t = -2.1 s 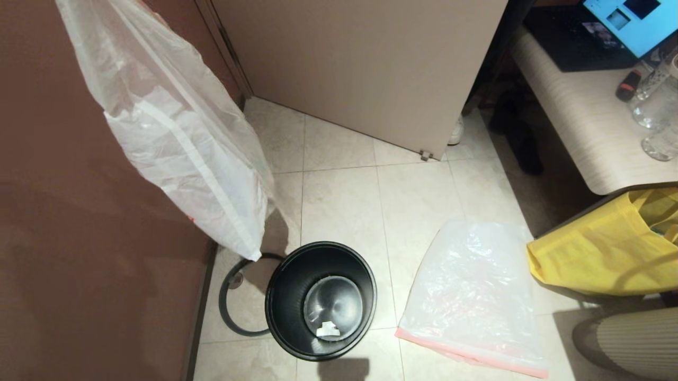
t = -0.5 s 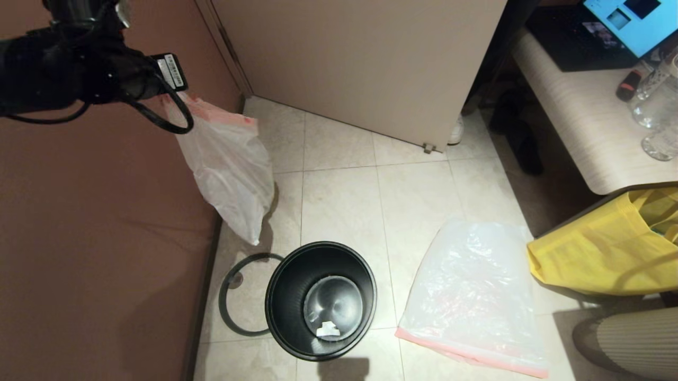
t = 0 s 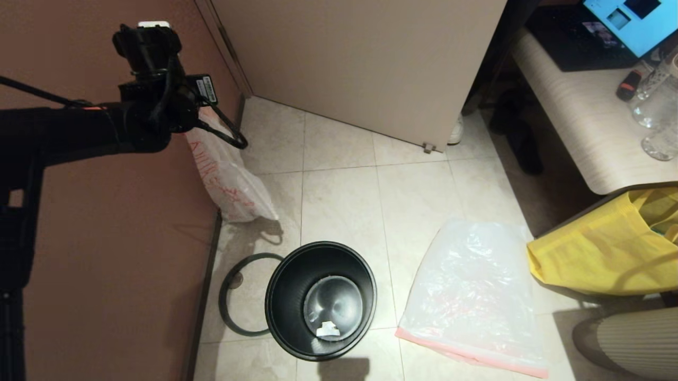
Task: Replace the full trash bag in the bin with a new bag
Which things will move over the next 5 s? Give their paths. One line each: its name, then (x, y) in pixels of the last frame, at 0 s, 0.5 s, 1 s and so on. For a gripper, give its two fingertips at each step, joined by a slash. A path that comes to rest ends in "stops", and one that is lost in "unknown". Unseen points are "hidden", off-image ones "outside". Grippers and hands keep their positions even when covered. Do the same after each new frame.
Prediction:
full white trash bag with red print: (225, 169) (262, 178) (275, 166) (281, 168) stops
robot's left gripper: (181, 87)/(182, 87) (191, 124)/(220, 123) (203, 161)/(239, 164) (214, 219)/(215, 219) (241, 285)/(242, 285) (263, 319)/(264, 319) (270, 313)/(270, 313) (239, 306)/(240, 306) (95, 311)/(97, 311) outside outside
robot's right gripper: outside outside outside outside outside outside outside (630, 321)/(632, 321) (579, 304)/(580, 304) (567, 299)/(568, 299) (549, 294)/(550, 294)

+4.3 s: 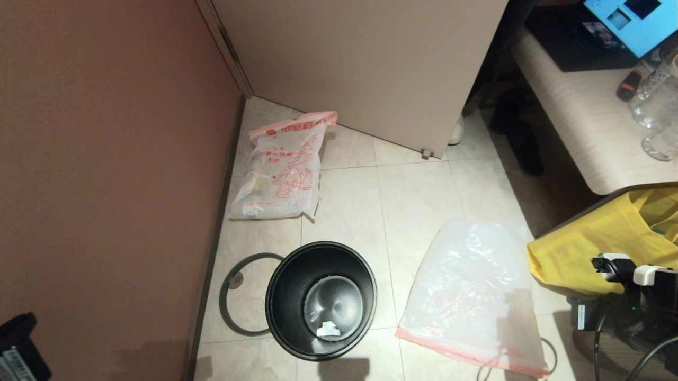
robot's left gripper: (22, 321)/(23, 320) outside outside outside outside stops
robot's right gripper: (569, 298)/(570, 298) (554, 297)/(555, 297) (541, 294)/(542, 294) (544, 304)/(544, 304) (551, 306)/(552, 306) (540, 306)/(554, 305) (526, 308)/(550, 306) (514, 319)/(540, 318) (509, 313)/(533, 313) (509, 315)/(521, 315) (524, 307)/(525, 307)

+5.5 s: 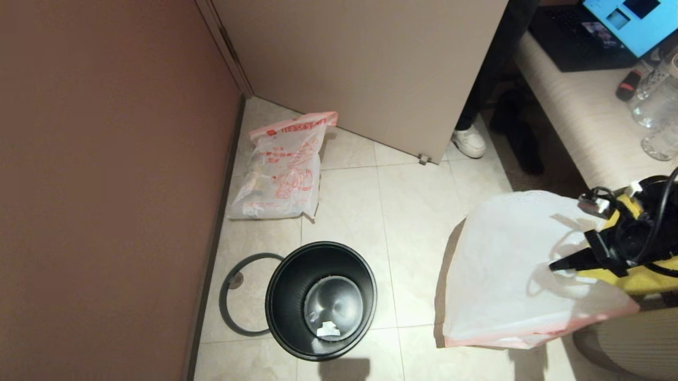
empty white trash bag with pink rim: (527, 273) (544, 256) (503, 245) (456, 234) (470, 244) (480, 255) (476, 261) (475, 263) (476, 266) (485, 276) (496, 289)
robot's left gripper: outside outside (135, 283)/(136, 284) (261, 231)/(271, 238) (288, 230)/(319, 262) (303, 237)/(335, 285) (321, 211)/(355, 258) (334, 184)/(357, 207) (344, 191)/(345, 191) (336, 202)/(336, 203) (344, 222)/(345, 223)
robot's right gripper: (551, 270)/(552, 270) (558, 225)/(558, 226) (510, 164)/(511, 165) (470, 164)/(471, 165) (478, 174)/(478, 175) (475, 175)/(476, 176) (467, 183)/(468, 184) (468, 188)/(468, 189) (475, 197)/(476, 198) (520, 210)/(521, 211) (563, 225)/(566, 237)

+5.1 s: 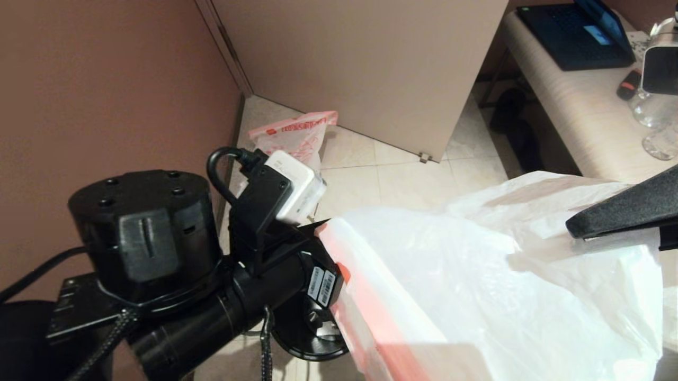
empty white trash bag with pink rim: (498, 291) (448, 291) (336, 277) (297, 286) (270, 298) (255, 301) (252, 295) (249, 288) (251, 297) (257, 305) (252, 304)
robot's left gripper: (344, 221)/(345, 222) (320, 214)/(321, 215) (269, 217)/(270, 218) (234, 244)/(235, 244) (200, 290)/(202, 290) (164, 313)/(165, 313) (101, 377)/(101, 378) (179, 317)/(179, 317) (138, 370)/(138, 369) outside outside
robot's right gripper: (566, 224)/(569, 241) (565, 229)/(593, 257) (560, 215)/(598, 239) (521, 162)/(522, 163) (495, 166)/(496, 167) (498, 177)/(499, 178) (496, 195)/(497, 196) (476, 205)/(477, 206) (495, 213)/(497, 213) (497, 215)/(498, 216) (457, 188)/(458, 188)

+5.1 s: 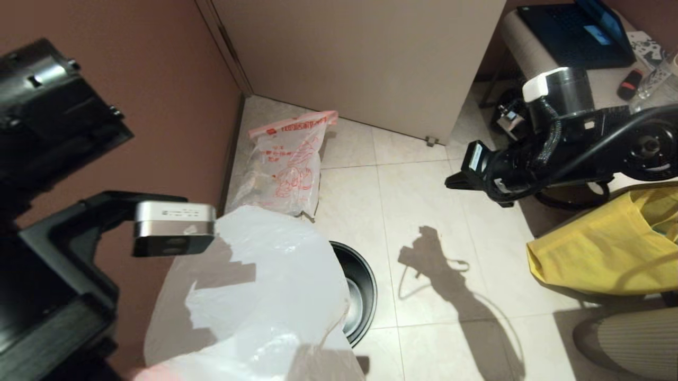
empty white trash bag with pink rim: (251, 304) (277, 312) (299, 318) (310, 322) (334, 315) (324, 314) stops
robot's left gripper: outside outside outside (284, 341)/(285, 341) (296, 300)/(297, 299) (295, 296)/(296, 296) (288, 288)/(288, 288) (287, 286)/(287, 286) (290, 285)/(290, 285) stops
robot's right gripper: (448, 182)/(449, 182) (393, 165)/(394, 166) (350, 210)/(351, 211) (367, 269)/(368, 269) (399, 282)/(400, 283) (427, 262)/(428, 262) (458, 270)/(458, 270) (456, 316)/(470, 307) (445, 310)/(464, 281) (427, 291)/(449, 252) (420, 306)/(442, 258)

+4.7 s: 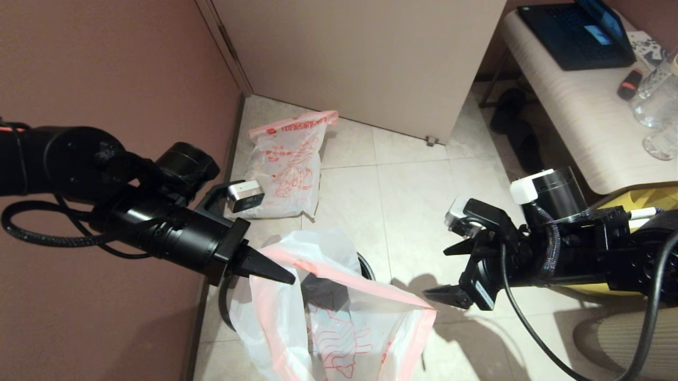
empty white trash bag with pink rim: (323, 312) (323, 311) (322, 310) (323, 307) (324, 305) (326, 307) (328, 308) (329, 309) (330, 309) (331, 306) (340, 298)
robot's left gripper: (290, 282)/(290, 282) (290, 279)/(291, 278) (291, 276)/(291, 275) (288, 273)/(289, 273) (287, 272)/(288, 272) (286, 277)/(293, 272) (254, 276)/(269, 267) (182, 339)/(209, 336) (208, 322)/(209, 322) (224, 332)/(225, 332) (218, 340)/(219, 339)
robot's right gripper: (423, 292)/(446, 250) (415, 316)/(435, 263) (392, 312)/(414, 261) (384, 300)/(399, 267) (388, 287)/(389, 286) (390, 292)/(391, 291) (393, 291)/(393, 290) (396, 287)/(397, 286) (396, 286)/(396, 285) (398, 281)/(399, 280) (410, 267)/(411, 266)

